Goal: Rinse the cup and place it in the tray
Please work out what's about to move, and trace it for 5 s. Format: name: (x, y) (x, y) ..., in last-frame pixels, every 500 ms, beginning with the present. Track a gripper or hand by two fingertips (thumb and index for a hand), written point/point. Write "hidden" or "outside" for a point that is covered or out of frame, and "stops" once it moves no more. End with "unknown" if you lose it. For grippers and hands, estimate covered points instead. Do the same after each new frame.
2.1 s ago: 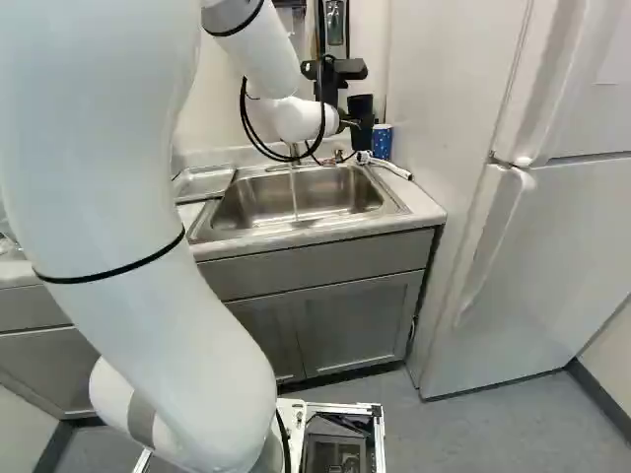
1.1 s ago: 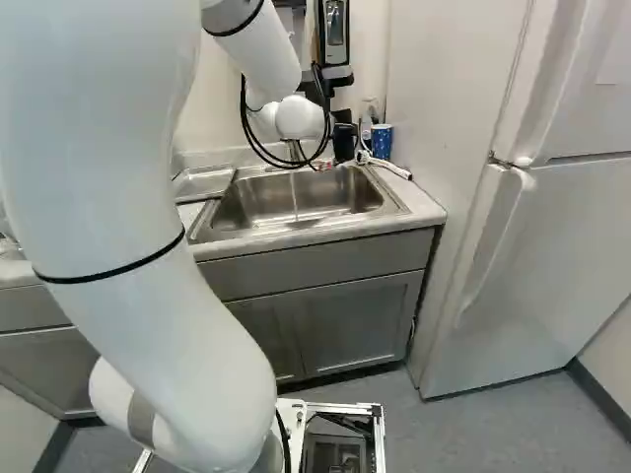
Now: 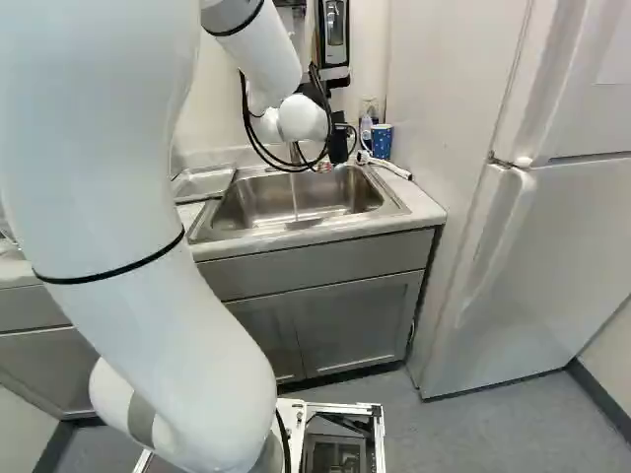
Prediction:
black cup: (335, 138) (332, 141) (332, 151) (330, 161) (326, 166) (321, 171) (314, 172) (308, 173) (298, 173) stops
black robot gripper: (324, 133)/(346, 133) (321, 136)/(343, 135) (321, 146)/(343, 145) (320, 156)/(341, 155) (315, 162)/(337, 161) (310, 167)/(332, 166) (303, 168)/(325, 167) (297, 169)/(318, 168) (287, 169)/(309, 169) stops

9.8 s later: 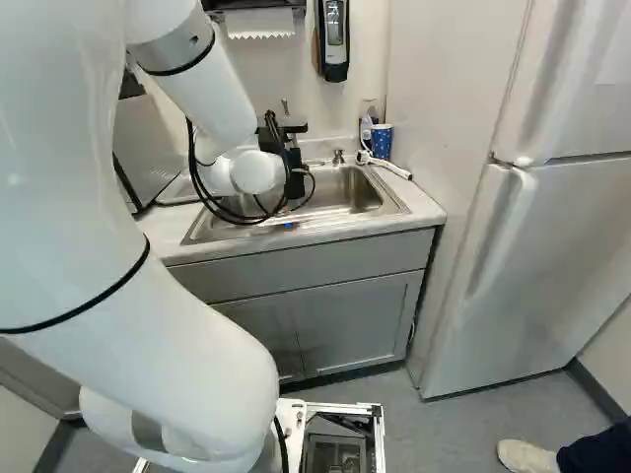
black cup: (293, 173) (293, 173) (284, 173) (267, 174) (259, 165) (251, 155) (244, 146) (237, 141) (231, 137) stops
black robot gripper: (282, 170)/(304, 169) (282, 170)/(304, 169) (273, 170)/(295, 169) (256, 171)/(278, 169) (248, 162)/(270, 160) (240, 152)/(263, 150) (232, 142)/(255, 140) (225, 137)/(249, 136) (219, 133)/(244, 133) (221, 129)/(243, 136) (223, 124)/(242, 138)

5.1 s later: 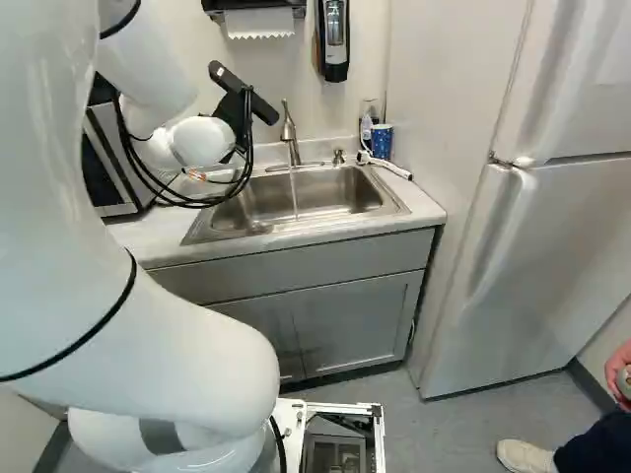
gray game controller: (628, 384) (615, 394) (616, 404) (619, 398) (622, 401) (628, 398) hidden hidden hidden hidden hidden
black robot gripper: (224, 123)/(242, 139) (230, 119)/(242, 140) (234, 118)/(242, 141) (239, 120)/(241, 144) (241, 124)/(238, 148) (244, 128)/(235, 151) (245, 130)/(235, 152) (243, 128)/(236, 150) (240, 123)/(239, 147) (236, 120)/(241, 143) (232, 119)/(242, 141)
human hand on the left: (628, 370)/(618, 396) (592, 360)/(582, 385) (591, 369)/(579, 395) (602, 374)/(589, 402) (615, 381)/(599, 409) (629, 384)/(620, 412) outside outside outside outside outside
human hand on the right: outside (625, 418)/(607, 440) (628, 434)/(611, 454) (629, 443)/(622, 459) outside outside outside outside outside outside outside

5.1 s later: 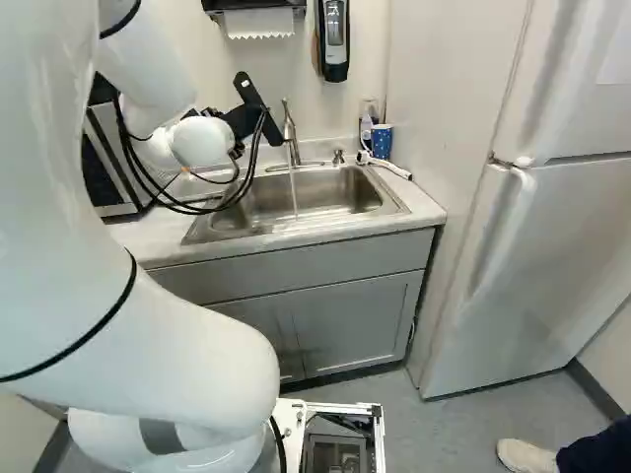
black cup: (234, 131) (231, 133) (230, 135) (230, 136) (230, 137) (222, 137) (215, 138) (209, 141) (204, 145) (200, 150) (198, 159)
black robot gripper: (231, 119)/(242, 140) (226, 122)/(242, 139) (222, 125)/(243, 137) (219, 129)/(243, 135) (218, 133)/(243, 133) (210, 133)/(235, 132) (203, 134)/(227, 132) (197, 138)/(221, 135) (191, 142)/(215, 139) (187, 147)/(211, 144) (186, 156)/(209, 153)

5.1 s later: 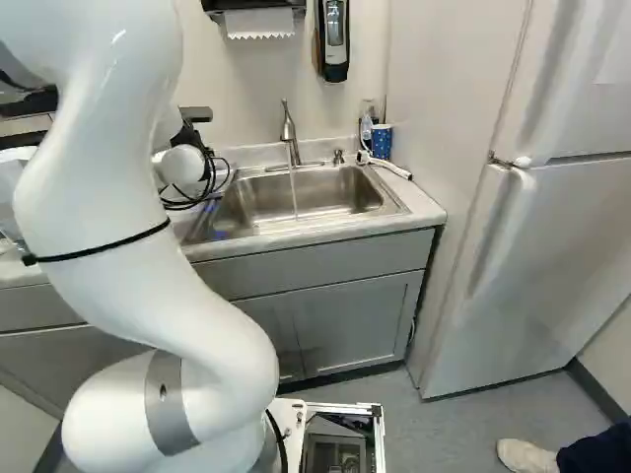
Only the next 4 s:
black robot gripper: (186, 158)/(209, 155) (185, 163)/(209, 160) (184, 167)/(210, 164) (176, 167)/(219, 162) (174, 161)/(219, 156) (172, 152)/(218, 147) (172, 146)/(218, 141) (175, 140)/(221, 135) (176, 133)/(224, 129)

